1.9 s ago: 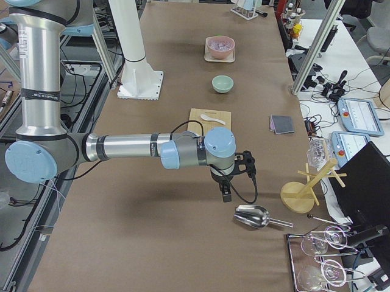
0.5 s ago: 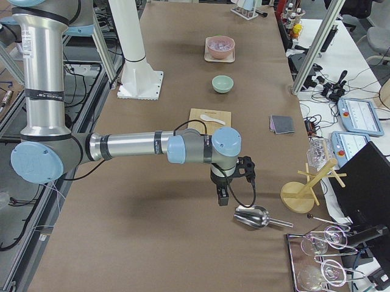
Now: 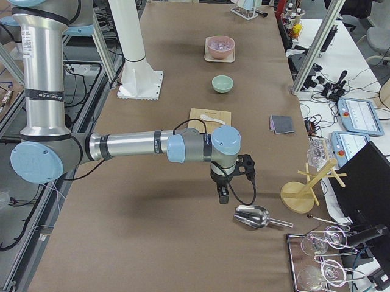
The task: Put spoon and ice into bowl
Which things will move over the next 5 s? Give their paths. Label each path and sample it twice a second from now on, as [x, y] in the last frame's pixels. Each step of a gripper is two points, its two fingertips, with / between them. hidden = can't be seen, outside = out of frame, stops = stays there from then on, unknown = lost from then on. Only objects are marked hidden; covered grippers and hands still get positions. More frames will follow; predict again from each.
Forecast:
robot's left gripper: outside/[214, 1] outside/[214, 1] outside/[215, 1] outside [227, 1]/[225, 5] [232, 10]/[231, 14] [233, 20]/[231, 25] [231, 26]/[229, 31] stops
robot's right gripper: [218, 179]/[222, 200] [217, 178]/[221, 199] [217, 176]/[220, 197] [220, 154]/[223, 174] [222, 123]/[223, 140] [219, 110]/[218, 122] [219, 112]/[217, 122] [217, 116]/[215, 124] [216, 118]/[214, 125] stops

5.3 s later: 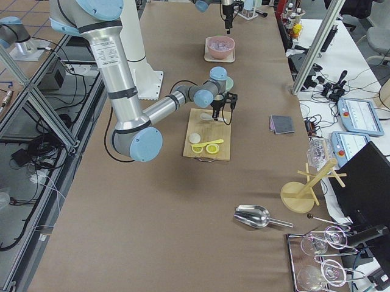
white spoon: [212, 118] [217, 105] [222, 97] [226, 91] [231, 84] [229, 85] [228, 86] [226, 87] hidden hidden hidden
robot's left gripper: [231, 29]/[228, 34] [229, 34]/[226, 39] [225, 40]/[222, 45] [223, 43]/[221, 47] [224, 45]/[222, 49] [224, 47]/[222, 51] [224, 47]/[222, 51] [224, 47]/[222, 51] [224, 49]/[223, 50] [224, 48]/[224, 49] [225, 47]/[225, 47]
robot's right gripper: [216, 119]/[216, 120] [221, 106]/[221, 108] [226, 92]/[225, 94] [229, 84]/[228, 86] [234, 84]/[232, 85] [233, 83]/[232, 85] [235, 81]/[231, 86] [238, 78]/[231, 89] [240, 85]/[234, 97] [242, 88]/[235, 101] [241, 94]/[234, 107]

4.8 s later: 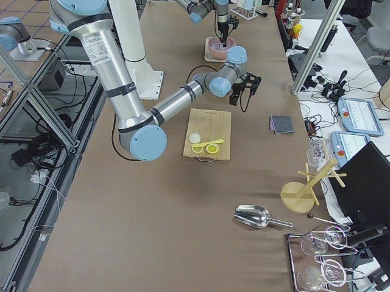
robot's left gripper: [225, 47]/[225, 47] [225, 45]/[224, 48] [225, 41]/[222, 47] [225, 41]/[222, 46] [229, 39]/[223, 43] [230, 38]/[223, 42] [228, 38]/[222, 42] [226, 42]/[220, 46] [225, 44]/[219, 47] [224, 45]/[219, 48] [222, 47]/[219, 48]
robot's right gripper: [242, 91]/[235, 104] [239, 98]/[233, 112] [235, 108]/[230, 123] [230, 112]/[225, 128] [226, 120]/[224, 136] [221, 130]/[222, 147] [216, 137]/[218, 154] [211, 143]/[214, 161] stops

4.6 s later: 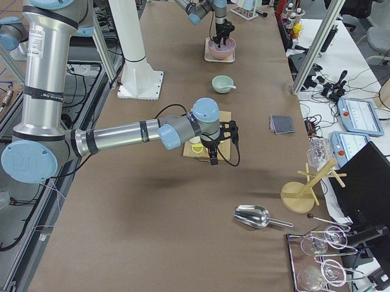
clear ice cube: [222, 46] [223, 44] [223, 44] [221, 57] [220, 78] [220, 82] [220, 84] stops
robot's left gripper: [224, 46]/[219, 48] [222, 46]/[219, 48] [225, 43]/[222, 44] [223, 54]/[221, 56] [222, 75]/[220, 78] [229, 67]/[225, 75] [239, 42]/[233, 50] [234, 15]/[228, 22] outside/[219, 6] outside/[215, 1] outside/[214, 1]
robot's right gripper: [212, 143]/[214, 162] [211, 142]/[213, 160] [210, 141]/[213, 160] [211, 141]/[213, 160] [211, 141]/[213, 160] [211, 142]/[214, 161] [211, 145]/[214, 163] [211, 148]/[215, 166] [216, 158]/[220, 177] [221, 164]/[226, 183] [222, 166]/[227, 186]

